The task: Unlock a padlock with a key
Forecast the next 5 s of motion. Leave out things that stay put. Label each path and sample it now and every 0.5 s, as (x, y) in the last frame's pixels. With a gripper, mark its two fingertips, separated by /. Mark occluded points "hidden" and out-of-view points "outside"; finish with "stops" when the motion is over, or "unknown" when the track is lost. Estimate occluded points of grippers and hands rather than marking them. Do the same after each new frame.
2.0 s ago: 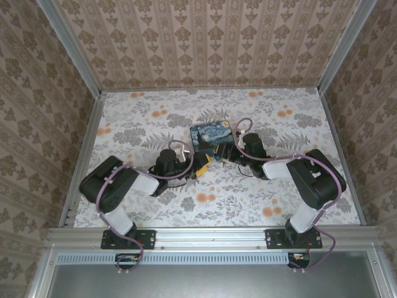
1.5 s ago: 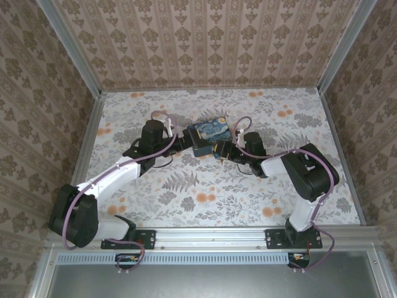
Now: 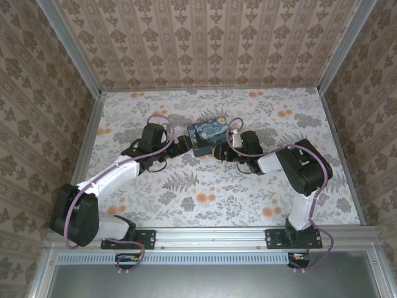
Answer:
small metal keys: (221, 160) (219, 160) (217, 160) (216, 160) (215, 160) (211, 159) (207, 159) stops
robot's left gripper: (173, 149)/(190, 141) (173, 149)/(190, 141) (173, 149)/(190, 141) (173, 149)/(190, 142) (176, 154)/(192, 146) (189, 165)/(201, 161) (199, 162)/(205, 158) (200, 159)/(204, 157) (202, 158)/(206, 156) (205, 157)/(206, 156) (206, 156)/(206, 156)
robot's right gripper: (213, 151)/(219, 151) (210, 153)/(213, 153) (209, 155)/(214, 154) (209, 157)/(211, 157) (210, 156)/(210, 156) stops

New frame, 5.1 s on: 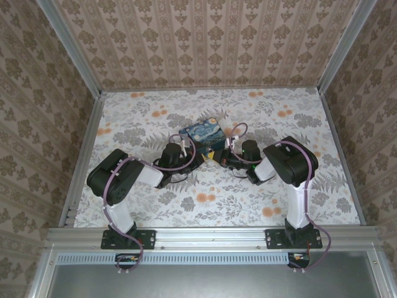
blue Starry Night tin box: (203, 138) (203, 139) (204, 139) (205, 139) (206, 141) (207, 141) (207, 141) (209, 139) (211, 138) (213, 136) (216, 136)
small teal padlock: (210, 153) (210, 155) (211, 155) (213, 156) (215, 158) (215, 158) (216, 157) (219, 154) (222, 152) (224, 150) (227, 149)
small metal keys: (205, 158) (206, 159) (209, 160) (210, 162) (211, 166) (212, 166) (212, 165) (215, 160) (218, 158) (221, 155) (224, 154)
robot's left gripper: (206, 156)/(206, 156) (206, 157)/(206, 157) (205, 160)/(205, 160) (193, 149)/(206, 149) (174, 143)/(196, 143) (175, 143)/(197, 146) (175, 143)/(197, 146) (178, 142)/(200, 146) (181, 141)/(202, 144) (183, 140)/(205, 143) (186, 139)/(207, 142)
robot's right gripper: (208, 156)/(208, 156) (209, 157)/(209, 157) (208, 159)/(208, 159) (211, 159)/(211, 159) (213, 160)/(213, 160) (213, 160)/(214, 160) (214, 159)/(214, 159) (216, 156)/(216, 156) (220, 153)/(220, 154) (223, 150)/(223, 150) (227, 150)/(227, 150)

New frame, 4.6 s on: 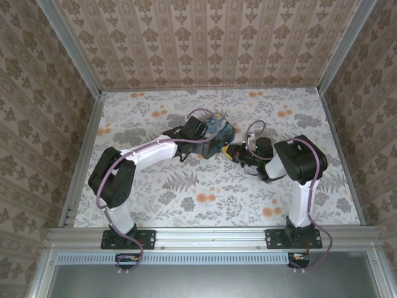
blue Starry Night tin box: (214, 136) (217, 136) (220, 135) (221, 134) (223, 133) (224, 132) (224, 132) (227, 132) (229, 132) (229, 131) (225, 131)
small teal padlock: (225, 149) (228, 149) (231, 148) (233, 146) (235, 145) (236, 145) (236, 145) (238, 146) (239, 145) (243, 145) (245, 146)
small metal keys: (222, 155) (225, 154) (228, 154) (230, 152) (231, 151) (232, 150) (232, 150) (234, 150) (235, 150) (238, 149) (240, 151)
robot's left gripper: (184, 140)/(205, 143) (187, 139)/(208, 142) (188, 139)/(209, 142) (190, 138)/(211, 141) (192, 137)/(212, 140) (192, 137)/(213, 140) (193, 137)/(213, 140) (194, 137)/(214, 140) (196, 137)/(216, 139) (197, 138)/(217, 140) (194, 140)/(214, 142)
robot's right gripper: (223, 149)/(223, 149) (229, 150)/(229, 150) (230, 151)/(230, 151) (232, 148)/(232, 148) (234, 148)/(235, 148) (234, 146)/(234, 147) (234, 146)/(234, 146) (235, 146)/(235, 147) (238, 147)/(238, 147) (240, 145)/(241, 145) (246, 146)/(246, 147)

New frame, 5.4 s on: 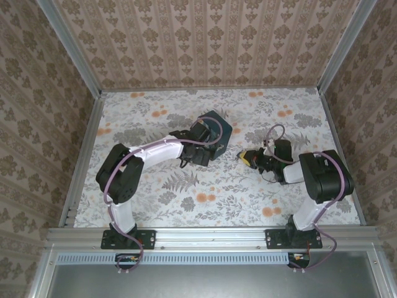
blue Starry Night tin box: (213, 135) (214, 135) (219, 128) (225, 121) (227, 119) (227, 119) (227, 119) (227, 116) (228, 107) (230, 107) (231, 107)
small teal padlock: (241, 155) (228, 168) (222, 175) (215, 183) (209, 187) stops
small metal keys: (237, 158) (226, 171) (219, 180) (212, 188) (206, 192) (203, 189) stops
robot's left gripper: (183, 152)/(204, 157) (185, 138)/(206, 144) (204, 118)/(225, 125) (199, 113)/(220, 120) (193, 114)/(216, 120) (180, 121)/(202, 124) (175, 121)/(197, 122) (170, 128)/(192, 128) (168, 132)/(190, 132) (162, 135)/(184, 134) (131, 138)/(155, 136)
robot's right gripper: (240, 156)/(241, 156) (229, 169)/(229, 169) (223, 179)/(223, 179) (219, 186)/(219, 186) (208, 190)/(209, 190) (214, 177)/(221, 182) (234, 150)/(235, 151) (219, 124)/(220, 124) (227, 109)/(227, 109) (237, 128)/(243, 134) (258, 127)/(271, 137)

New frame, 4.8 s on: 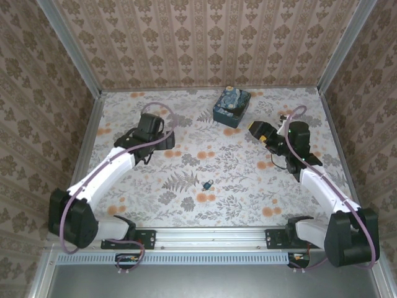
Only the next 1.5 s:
robot's left gripper: (145, 136)/(168, 134) (112, 143)/(136, 139) (112, 148)/(134, 145) (115, 142)/(136, 139)
robot's right gripper: (249, 126)/(260, 135) (272, 130)/(289, 139) (279, 139)/(301, 145) (267, 141)/(288, 142)

